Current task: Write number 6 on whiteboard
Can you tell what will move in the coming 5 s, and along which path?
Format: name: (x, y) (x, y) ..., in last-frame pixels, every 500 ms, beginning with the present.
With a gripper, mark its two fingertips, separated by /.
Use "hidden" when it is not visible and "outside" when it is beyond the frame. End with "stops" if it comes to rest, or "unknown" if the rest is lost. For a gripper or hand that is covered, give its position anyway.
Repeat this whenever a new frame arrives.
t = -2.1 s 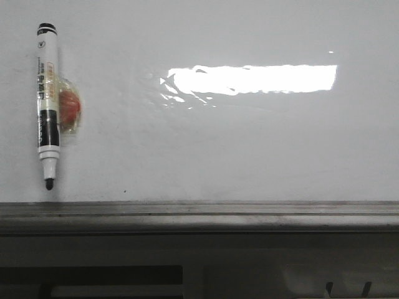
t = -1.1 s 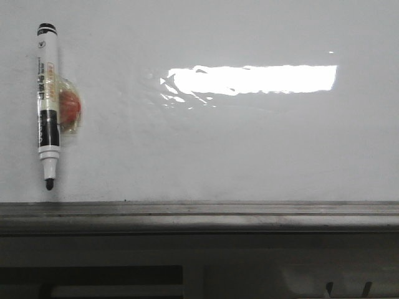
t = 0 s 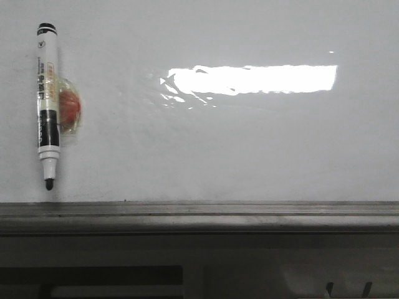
black and white marker with taped red magnet: (49, 105) (49, 105) (49, 105) (49, 105) (49, 105) (49, 105) (49, 105) (51, 104) (58, 102) (72, 91) (71, 85)
left gripper: outside outside outside outside outside outside outside (65, 130)/(4, 92) (93, 131)/(26, 84) (89, 141)/(46, 93) (83, 142)/(54, 109)

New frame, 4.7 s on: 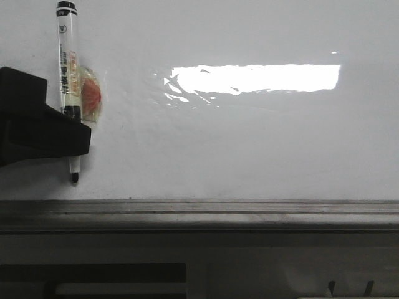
black and white marker with taped red magnet: (72, 91) (70, 81) (85, 83) (96, 87) (96, 87) (92, 97) (124, 50) (159, 15) (195, 2) (167, 68) (174, 67)
left gripper: (89, 141)/(46, 93) (80, 142)/(59, 119) (83, 158)/(71, 138) (87, 168)/(75, 143) (87, 168)/(75, 143) (82, 174)/(70, 148) outside outside outside outside outside
right gripper: outside outside (266, 66)/(290, 65) (158, 42)/(208, 45) (54, 70)/(127, 64) (69, 80)/(107, 75) (114, 30)/(146, 28) (140, 0)/(170, 0) outside (154, 44)/(181, 48) (160, 46)/(189, 48)

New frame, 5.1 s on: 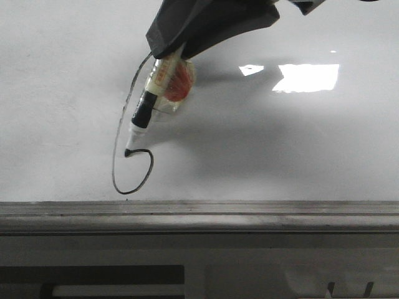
black and white marker with taped red magnet: (166, 69) (160, 67) (151, 78) (150, 86) (144, 90) (140, 89) (98, 103) (32, 126) (51, 115) (54, 112) (56, 108)
left gripper: outside outside (2, 34)/(0, 12) (98, 111)/(73, 78) (141, 145)/(116, 116) (143, 146)/(125, 123) (108, 151)/(89, 133) (55, 159)/(34, 146) (74, 150)/(34, 81) (82, 143)/(35, 64) (79, 129)/(33, 92)
right gripper: (152, 47)/(181, 49) (145, 47)/(175, 49) (135, 54)/(166, 55) (133, 62)/(166, 62) (125, 64)/(161, 64) (121, 62)/(157, 63) (125, 66)/(173, 67) (131, 72)/(199, 75) (131, 72)/(199, 75) (131, 72)/(199, 75) (140, 73)/(196, 75)

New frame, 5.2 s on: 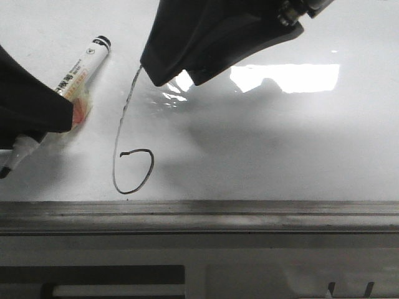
black and white marker with taped red magnet: (57, 105) (54, 115) stops
left gripper: (71, 117)/(31, 128) (73, 120)/(20, 140) outside outside outside outside outside outside outside outside outside

